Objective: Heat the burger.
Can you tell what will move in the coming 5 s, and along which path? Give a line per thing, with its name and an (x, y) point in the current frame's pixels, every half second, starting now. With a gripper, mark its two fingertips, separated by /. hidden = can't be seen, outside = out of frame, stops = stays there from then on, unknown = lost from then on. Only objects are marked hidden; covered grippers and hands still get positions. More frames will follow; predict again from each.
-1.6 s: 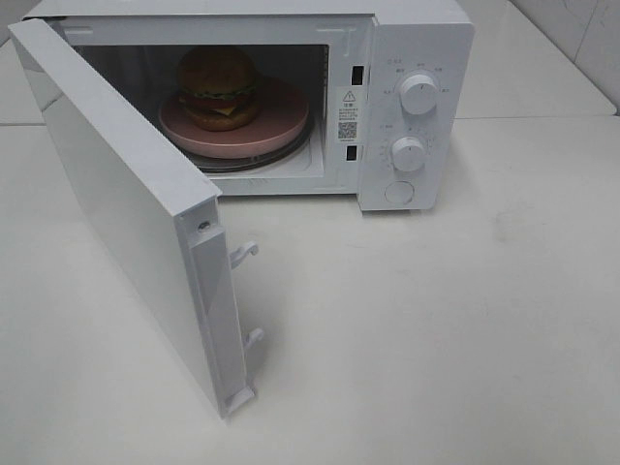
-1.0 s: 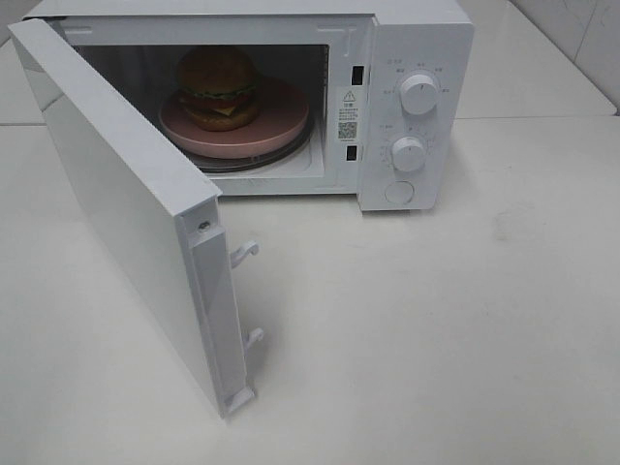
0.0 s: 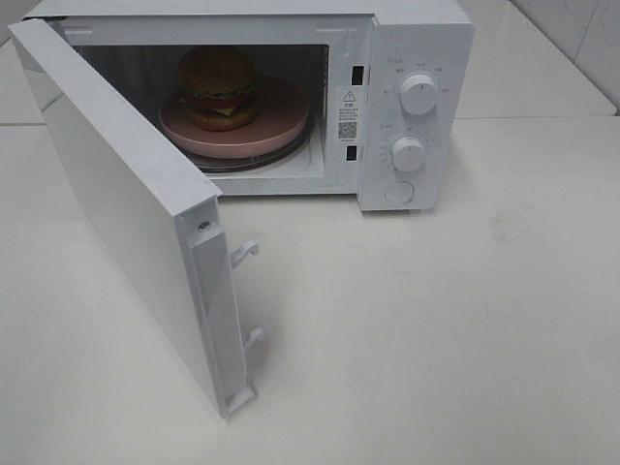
white microwave door: (136, 205) (136, 205) (136, 205) (136, 205) (136, 205) (136, 205) (136, 205) (144, 194) (166, 166) (188, 137) (202, 118)

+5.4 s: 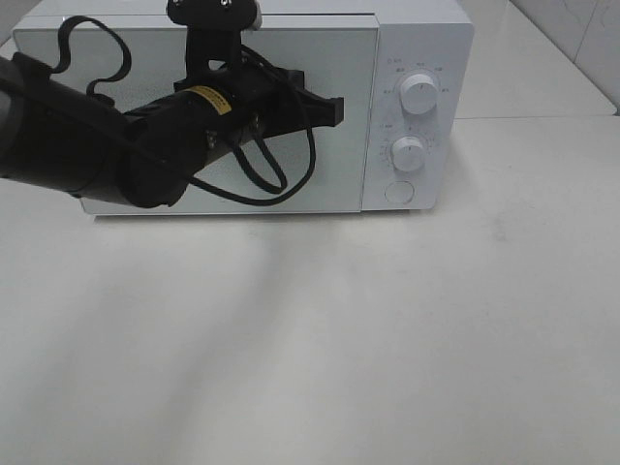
left gripper: (283, 78)/(298, 78) (262, 73)/(277, 75) (262, 204)/(275, 195) (170, 252)/(182, 237) (13, 215)/(26, 198) outside outside outside outside outside outside

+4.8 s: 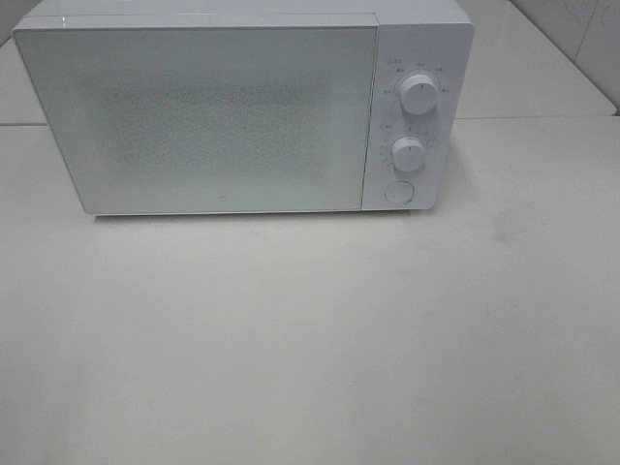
right gripper: outside outside outside outside outside outside (609, 74)/(618, 76) (564, 111)/(602, 114) (493, 137)/(540, 143) (434, 159)/(490, 165) (424, 164)/(479, 170)

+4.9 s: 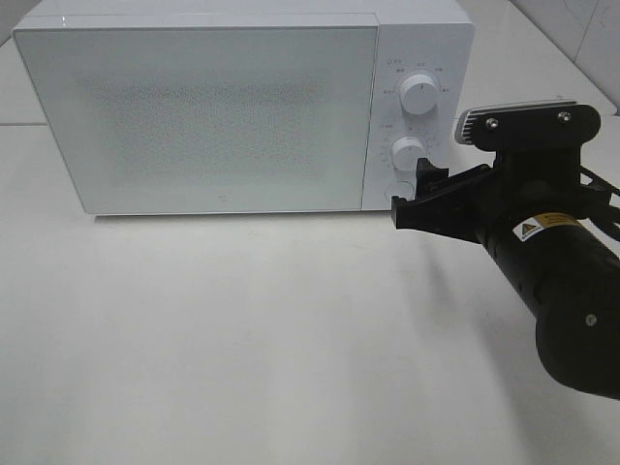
right gripper: (421, 166)/(480, 171) (437, 156)/(476, 163) (427, 151)/(463, 160) (406, 153)/(449, 161) (385, 157)/(437, 160) (376, 156)/(430, 157) (382, 152)/(427, 153) (387, 151)/(424, 154) (391, 148)/(423, 155) (397, 143)/(420, 162) (405, 139)/(411, 168)

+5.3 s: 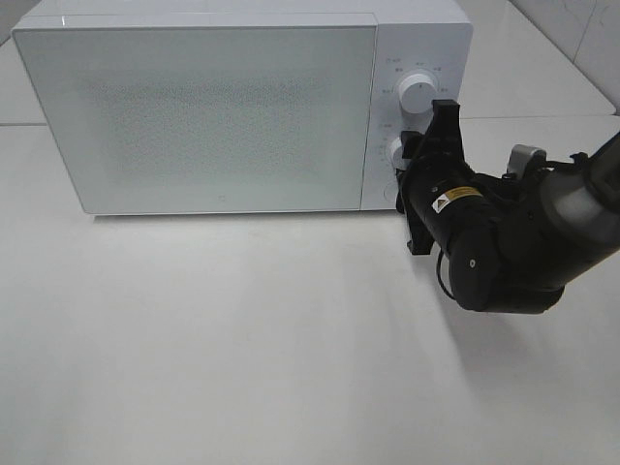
right gripper: (409, 139)/(406, 171) (410, 139)/(404, 171) (409, 139)/(405, 171) (409, 134)/(406, 176) (405, 139)/(400, 186) (397, 158)/(389, 191) (403, 191)/(403, 217) (462, 215)/(468, 238) (531, 216)/(541, 245) outside outside

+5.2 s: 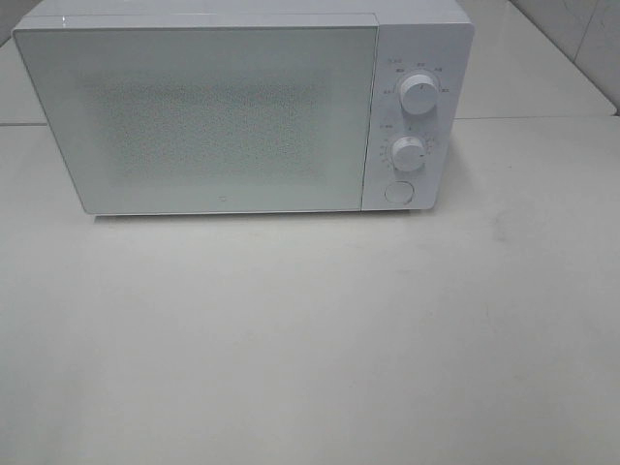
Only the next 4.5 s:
right gripper: outside outside outside (561, 112)/(576, 103) (540, 133)/(556, 128) (493, 182)/(514, 185) (437, 210)/(459, 214) (431, 200)/(451, 206) (456, 204)/(466, 219) (455, 217)/(459, 237)

